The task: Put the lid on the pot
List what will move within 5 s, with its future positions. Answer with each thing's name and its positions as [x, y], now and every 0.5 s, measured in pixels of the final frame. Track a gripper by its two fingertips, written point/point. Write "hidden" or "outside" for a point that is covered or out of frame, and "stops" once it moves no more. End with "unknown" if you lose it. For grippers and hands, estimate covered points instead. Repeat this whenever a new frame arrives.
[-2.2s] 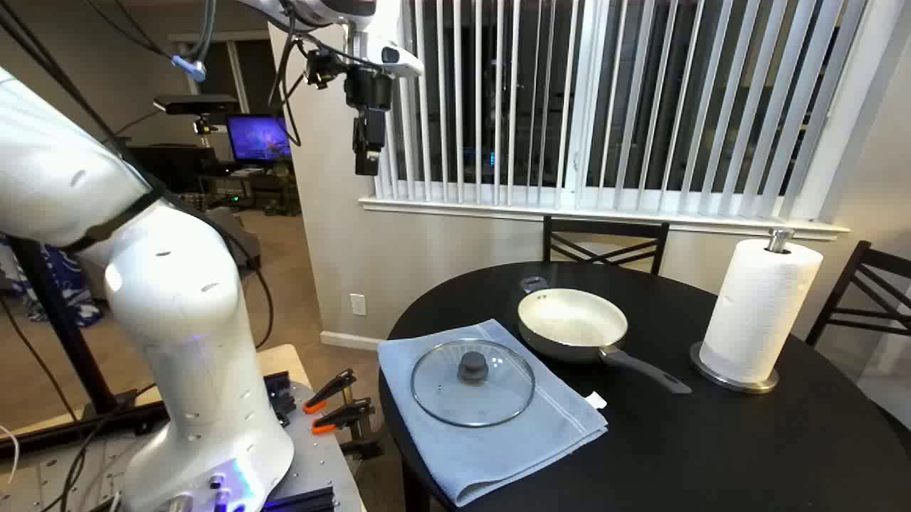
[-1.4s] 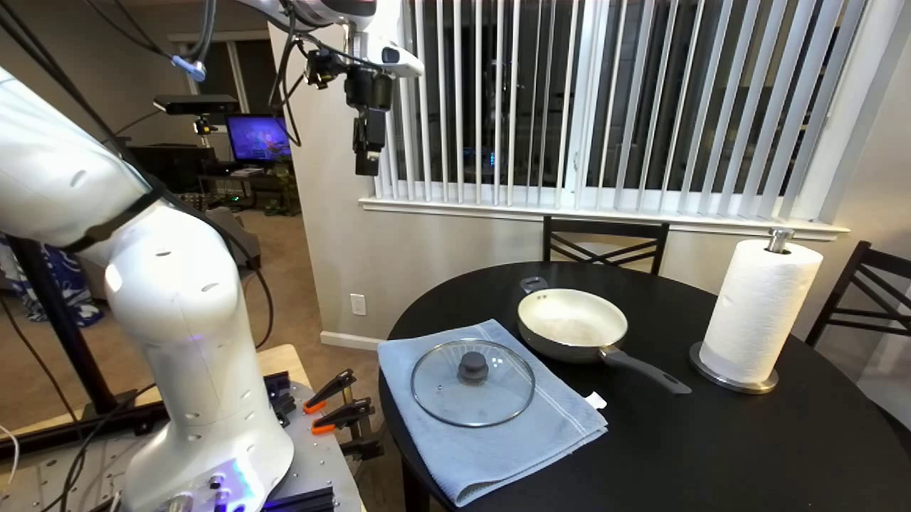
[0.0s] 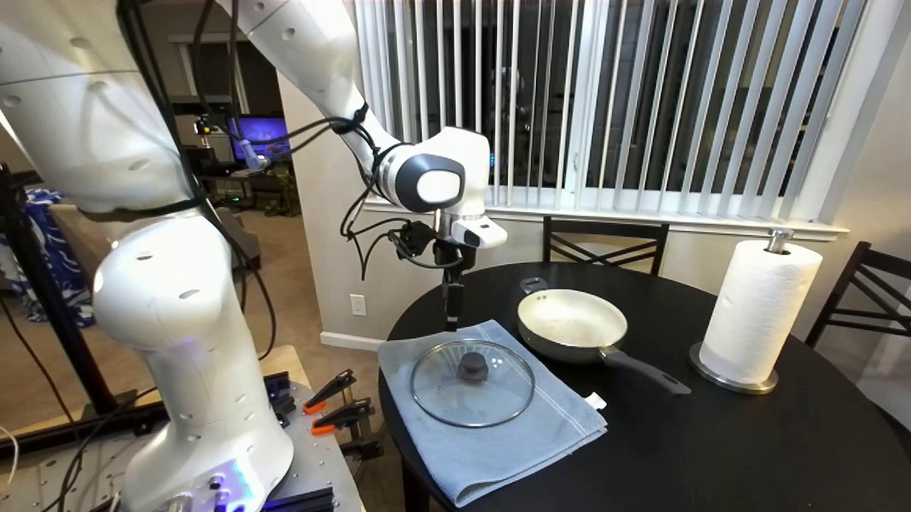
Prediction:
gripper: [451, 330]/[449, 308] [456, 353]/[455, 331] [454, 352]/[452, 330] [457, 358]/[455, 333] [464, 383]/[466, 355] [460, 380]/[461, 353] [471, 378]/[472, 351] [480, 375]/[481, 357] [480, 375]/[481, 358] [470, 380]/[471, 354] [468, 377]/[468, 359]

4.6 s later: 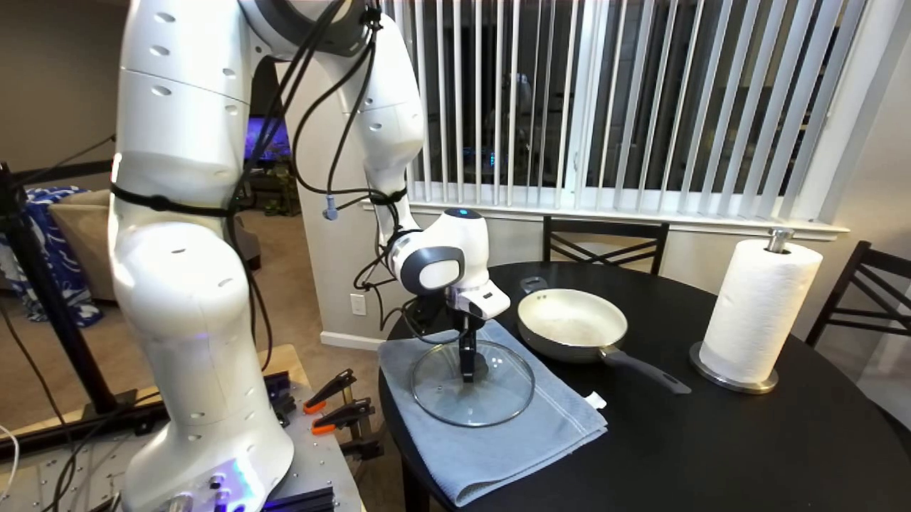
glass lid with gray knob: [473, 381] [473, 381] [472, 381] [466, 370] [468, 327] [488, 292] [522, 290] [546, 296] [567, 297] [569, 312] [576, 314]
gripper: [468, 381]/[469, 355] [468, 376]/[468, 359] [467, 376]/[467, 359] [462, 368]/[461, 352] [464, 320]/[460, 308] [485, 274]/[480, 266] [522, 283]/[518, 275] [545, 290]/[543, 280] [562, 292]/[563, 281] [564, 305]/[567, 295] [571, 307]/[575, 297]

